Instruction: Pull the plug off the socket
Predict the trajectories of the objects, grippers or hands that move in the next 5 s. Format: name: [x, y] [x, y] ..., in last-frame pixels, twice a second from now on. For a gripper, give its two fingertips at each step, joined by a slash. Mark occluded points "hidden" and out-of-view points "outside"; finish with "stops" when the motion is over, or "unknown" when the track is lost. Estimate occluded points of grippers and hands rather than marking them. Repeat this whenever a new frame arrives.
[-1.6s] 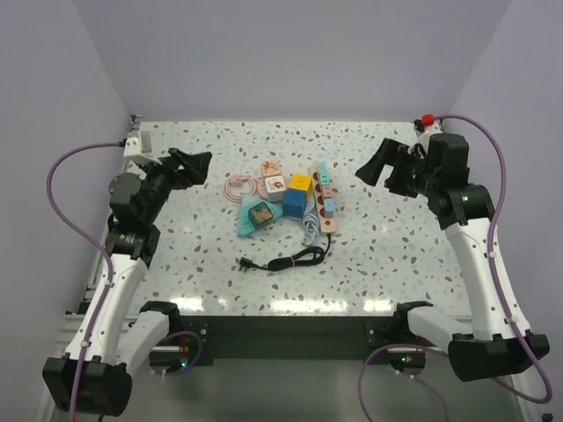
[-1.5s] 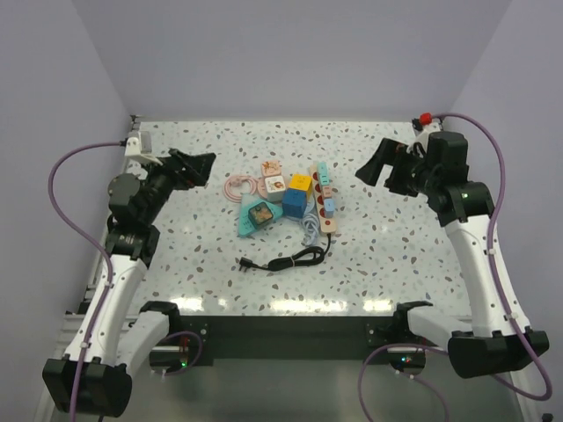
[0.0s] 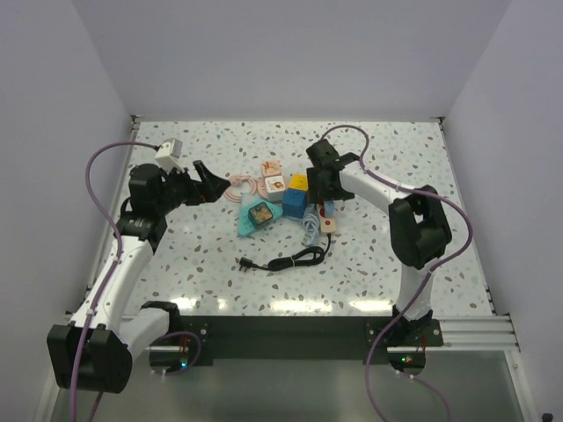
beige power strip with red sockets: [322, 200] [334, 198] [345, 197] [343, 202] [341, 207] [343, 210] [344, 208] [348, 205] [343, 206] [340, 203] [345, 197]
small light blue plug: [329, 207] [341, 207] [354, 207] [352, 212] [350, 217] [352, 220] [353, 219] [355, 221] [349, 223] [345, 220] [349, 214]
small mint green plug: hidden hidden [361, 168] [358, 173] hidden hidden [364, 181] [370, 179] hidden [359, 182] [367, 177]
robot's left gripper: [205, 184]/[228, 182] [205, 195]/[228, 192] [217, 195]/[238, 194] [290, 211]/[309, 215] [320, 221]/[342, 228] [323, 228]/[345, 234] [332, 234]/[350, 236] [342, 230]/[348, 229] [333, 232]/[341, 232] [331, 227]/[339, 226] [333, 220]/[340, 219]
robot's right gripper: [319, 201]/[343, 199] [316, 209]/[338, 207] [333, 209]/[346, 211] [333, 211]/[344, 217] [335, 212]/[346, 220] [336, 216]/[347, 223] [336, 211]/[347, 218] [340, 209]/[350, 217] [337, 201]/[356, 219] [340, 216]/[347, 223] [344, 211]/[350, 217]

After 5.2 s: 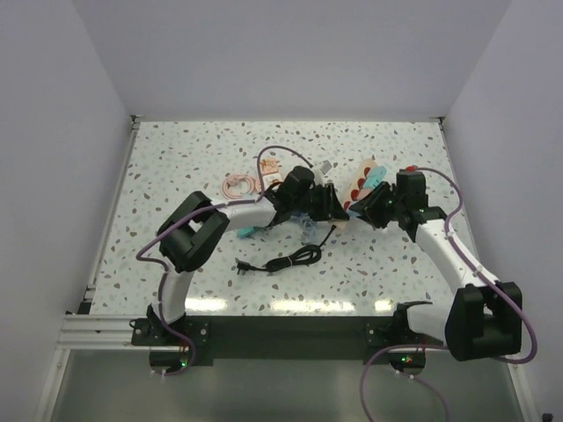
beige power strip with red sockets: [354, 192] [360, 177] [359, 165] [352, 164] [337, 169] [327, 175] [329, 180] [329, 180] [329, 180] [329, 184] [329, 188]
small light blue plug: [356, 209] [362, 194] [361, 184] [362, 182] [383, 191] [400, 198] [406, 198] stops
small pink plug: [364, 193] [369, 178] [369, 168] [362, 165] [348, 169] [340, 176] [341, 183] [341, 184] [340, 185] [342, 187] [343, 190]
small teal plug: [372, 182] [377, 165] [376, 154] [369, 152] [354, 158] [344, 165] [347, 172] [347, 172] stops
small mint green plug: [378, 172] [383, 154] [382, 142] [375, 141] [359, 149] [349, 158] [351, 165] stops
blue cube plug: [293, 204] [293, 204] [293, 204] [292, 203] [284, 199] [279, 196] stops
yellow cube plug: hidden hidden hidden [298, 186] hidden hidden hidden hidden hidden [282, 178] [282, 178]
light blue round socket: [297, 204] [297, 204] [297, 204] [296, 203] [288, 201] [282, 199] stops
pink socket with patterned cube plugs: [270, 179] [270, 179] [270, 179] [269, 179] [262, 176] [258, 174] stops
robot's left gripper: [340, 217]/[346, 216] [345, 203]/[351, 202] [348, 196]/[354, 196] [332, 189]/[339, 188] [314, 181]/[320, 178] [318, 200]/[325, 199] [318, 201]/[325, 200] [319, 201]/[326, 200] [318, 202]/[325, 202] [325, 203]/[338, 202] [326, 205]/[333, 204]
robot's right gripper: [352, 209]/[357, 214] [356, 195]/[362, 200] [360, 189]/[367, 194] [352, 195]/[358, 200] [371, 195]/[378, 200] [395, 195]/[401, 202] [398, 169]/[413, 192] [337, 181]/[351, 198] [334, 182]/[339, 186] [336, 184]/[340, 189] [335, 188]/[339, 193]

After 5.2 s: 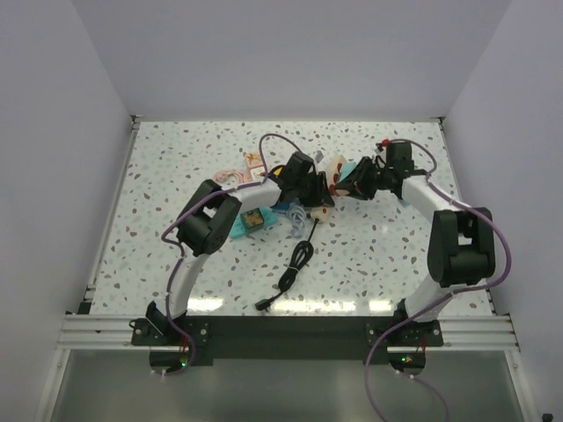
beige power strip with red sockets: [329, 188] [328, 189] [326, 190] [327, 191] [327, 192] [333, 197] [333, 199] [331, 199] stops
small pink plug: [343, 191] [363, 185] [384, 177] hidden hidden hidden hidden [384, 172] stops
small teal plug: [347, 177] [345, 178] [343, 180] [343, 183] [342, 184] [348, 187] [352, 189] [383, 187] stops
small mint green plug: [350, 168] [348, 169] [345, 170] [346, 172] [346, 173] [350, 175] [351, 177] [348, 178] stops
robot's right gripper: [337, 188]/[341, 192] [385, 182]/[389, 188] [388, 171]/[399, 190] [350, 175]/[364, 190] [336, 181]/[341, 185] [341, 187]/[346, 191] [344, 188]/[349, 193] [377, 184]/[381, 190] [382, 176]/[394, 193] [353, 162]/[367, 177] [341, 175]/[346, 179]

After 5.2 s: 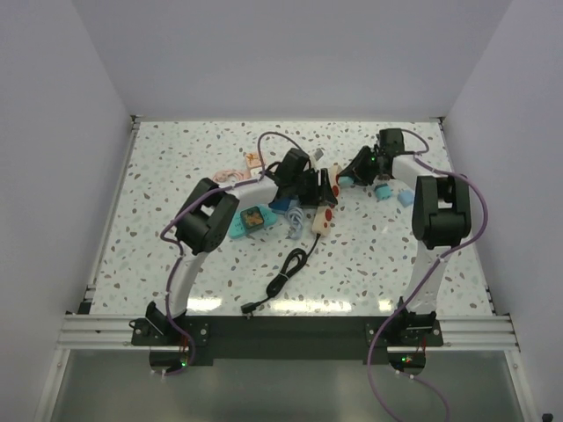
beige power strip with red sockets: [328, 200] [330, 204] [330, 204] [328, 186] [323, 129] [269, 112] [218, 128] stops
small mint green plug: [346, 181] [358, 182] [384, 179] [395, 182] stops
teal triangular socket: [250, 219] [250, 219] [250, 219] [250, 219] [250, 219] [250, 219] [250, 219] [250, 219] [250, 219] [253, 223] [257, 230]
dark green cube plug: [252, 219] [252, 219] [252, 219] [252, 219] [252, 219] [252, 219] [252, 219] [252, 219] [252, 219] [256, 223] [263, 228]
robot's left gripper: [324, 204]/[337, 202] [332, 200]/[338, 198] [330, 199]/[337, 198] [333, 194]/[339, 192] [325, 118]/[329, 114] [260, 107]/[261, 100] [212, 130]/[212, 122] [206, 133]/[209, 110] [201, 134]/[216, 116] [199, 189]/[219, 175] [202, 206]/[224, 196]
robot's right gripper: [340, 176]/[346, 181] [345, 178]/[350, 183] [387, 175]/[391, 181] [390, 166]/[403, 184] [391, 159]/[405, 177] [374, 154]/[389, 170] [345, 153]/[361, 166] [312, 167]/[331, 175] [262, 208]/[282, 202] [241, 221]/[264, 209] [247, 225]/[262, 216]

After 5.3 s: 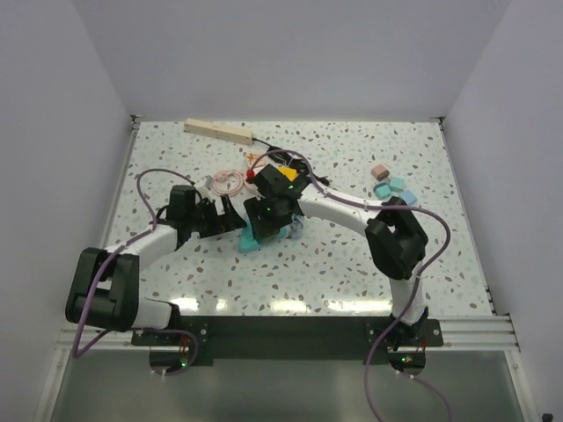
teal triangular socket: [259, 234] [261, 235] [261, 236] [268, 230] [272, 222] [258, 203] [225, 166] [196, 149] [196, 154] [195, 161] [196, 166]
dark green cube plug: [267, 231] [272, 232] [275, 232] [285, 227] [293, 219] [325, 206] [363, 200] [387, 196] [391, 187] [392, 193] [395, 212]
robot's left gripper: [224, 229]/[245, 223] [247, 230]/[264, 223] [260, 226]/[266, 223] [274, 218]/[279, 216] [274, 213]/[279, 210] [262, 219]/[268, 216] [220, 147]/[226, 144] [186, 144]/[189, 137] [187, 151]/[189, 144] [182, 164]/[189, 144] [165, 164]/[177, 141]
robot's right gripper: [256, 235]/[272, 229] [256, 240]/[272, 235] [261, 239]/[277, 235] [279, 230]/[294, 228] [277, 227]/[295, 223] [322, 191]/[339, 190] [371, 194]/[389, 202] [378, 193]/[393, 203] [385, 184]/[399, 195] [387, 165]/[410, 182] [315, 175]/[342, 181]

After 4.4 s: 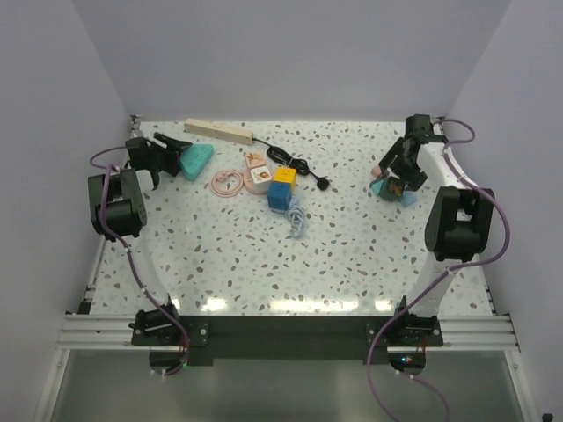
dark green cube plug: [391, 188] [394, 206] hidden [395, 213] [395, 213] hidden hidden hidden [395, 213] stops
blue cube plug: [279, 196] [279, 196] [279, 196] [282, 196] [296, 202] [297, 212] [295, 215] [296, 215] [299, 215] [311, 203] [352, 190]
yellow cube plug: [285, 180] [285, 180] hidden hidden [296, 187] [288, 195] [287, 197] [290, 197] [293, 198] [291, 201] [289, 202]
light blue round socket: [282, 199] [282, 199] [282, 199] [285, 199] [292, 205] [289, 216] [287, 220] stops
robot's left gripper: [185, 159]/[190, 144] [168, 163]/[178, 140] [178, 195]/[193, 174] [183, 208]/[201, 190] [230, 222]/[248, 212] [263, 228]/[279, 217] [273, 218]/[279, 213] [274, 217]/[279, 212] [274, 216]/[279, 211] [273, 223]/[278, 219] [273, 222]/[278, 219]
robot's right gripper: [385, 172]/[406, 188] [358, 159]/[383, 171] [271, 188]/[299, 187] [270, 196]/[294, 193] [288, 204]/[307, 203] [284, 214]/[300, 214] [285, 215]/[301, 216] [284, 215]/[302, 215] [285, 214]/[303, 215] [305, 199]/[323, 201] [338, 191]/[357, 195]

